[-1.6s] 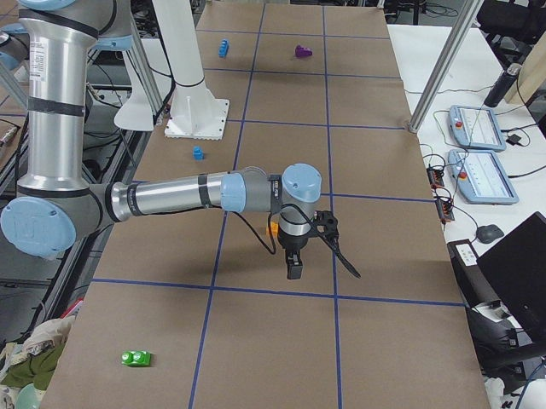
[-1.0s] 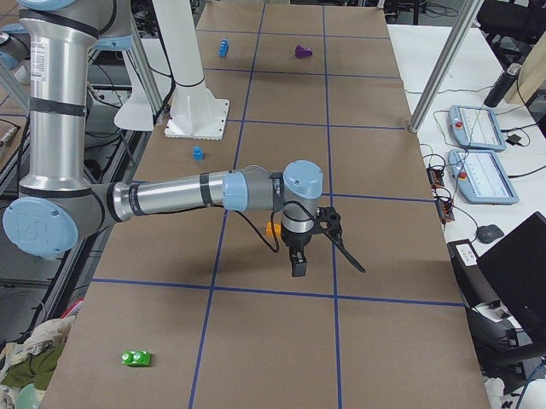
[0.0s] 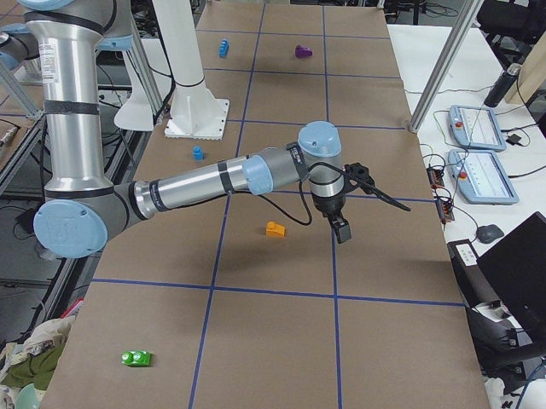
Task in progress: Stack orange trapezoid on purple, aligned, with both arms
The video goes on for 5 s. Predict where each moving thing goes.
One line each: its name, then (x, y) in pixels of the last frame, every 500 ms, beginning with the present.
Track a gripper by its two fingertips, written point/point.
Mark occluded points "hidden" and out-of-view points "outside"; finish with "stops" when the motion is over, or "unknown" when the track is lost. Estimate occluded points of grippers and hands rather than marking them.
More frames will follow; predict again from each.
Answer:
purple trapezoid block: (303, 52) (303, 52) (303, 52) (303, 52) (303, 52) (303, 52) (304, 52) (310, 52) (311, 65) (308, 85) (306, 105)
robot's left gripper: outside/(307, 0) outside (314, 9)/(312, 16) (304, 34)/(305, 43) (297, 45)/(298, 53) (296, 51)/(296, 60) (296, 55)/(296, 61) (302, 57)/(302, 60) (308, 65)/(308, 68) (303, 87)/(302, 90) (298, 110)/(297, 114)
robot's right gripper: (327, 217)/(341, 241) (327, 213)/(342, 236) (326, 195)/(341, 216) (325, 189)/(340, 209) stops

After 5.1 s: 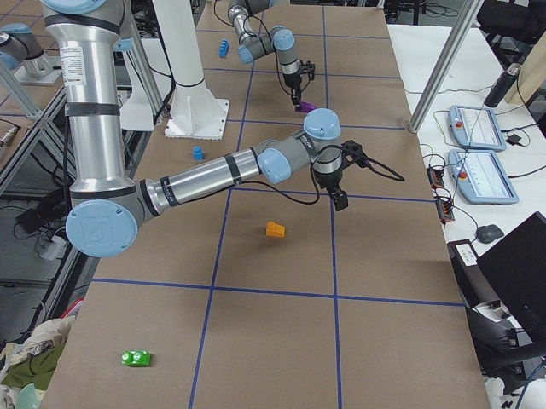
purple trapezoid block: (305, 107) (301, 112) (297, 116) (294, 119) stops
robot's left gripper: (297, 112)/(296, 116) (290, 119)/(290, 123) (289, 120)/(288, 124) (288, 121)/(287, 125) (287, 121)/(286, 125) (286, 121)/(285, 126) (287, 118)/(284, 126) (292, 97)/(289, 107) (302, 55)/(295, 63) (311, 32)/(303, 40) (310, 28)/(302, 37)
robot's right gripper: (324, 188)/(339, 208) (324, 188)/(339, 208) (324, 188)/(339, 208) (324, 189)/(339, 209) (324, 189)/(339, 209) (324, 189)/(338, 210) (324, 190)/(339, 210) (321, 189)/(332, 210) (302, 197)/(307, 220) (285, 209)/(284, 231) (278, 218)/(277, 236)

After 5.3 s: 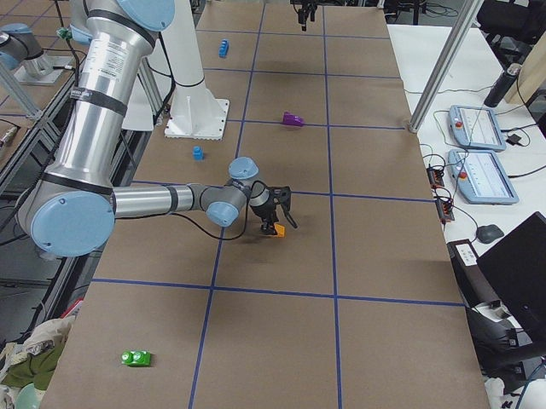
orange trapezoid block: (275, 229) (275, 229) (283, 207) (295, 174) (307, 141) (299, 115) (294, 108) (292, 109) (291, 111) stops
robot's left gripper: (310, 28)/(302, 37) (310, 28)/(302, 37) (306, 28)/(300, 36) (304, 18)/(299, 28) outside/(297, 6) outside/(296, 1) stops
robot's right gripper: (276, 222)/(275, 235) (276, 224)/(275, 233) (279, 215)/(278, 222) (296, 180)/(296, 187) (308, 136)/(308, 142) (297, 106)/(296, 112) (294, 106)/(293, 111) (291, 109)/(290, 114) stops

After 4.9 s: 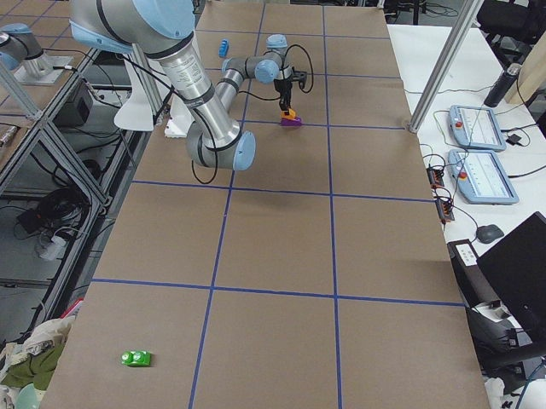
robot's right gripper: (288, 111)/(287, 116) (288, 113)/(287, 117) (286, 113)/(286, 118) (287, 113)/(286, 122) (289, 105)/(288, 118) (302, 95)/(302, 109) (317, 115)/(322, 132) (329, 179)/(340, 202) (306, 233)/(314, 261) (285, 254)/(290, 284) (282, 255)/(286, 285)

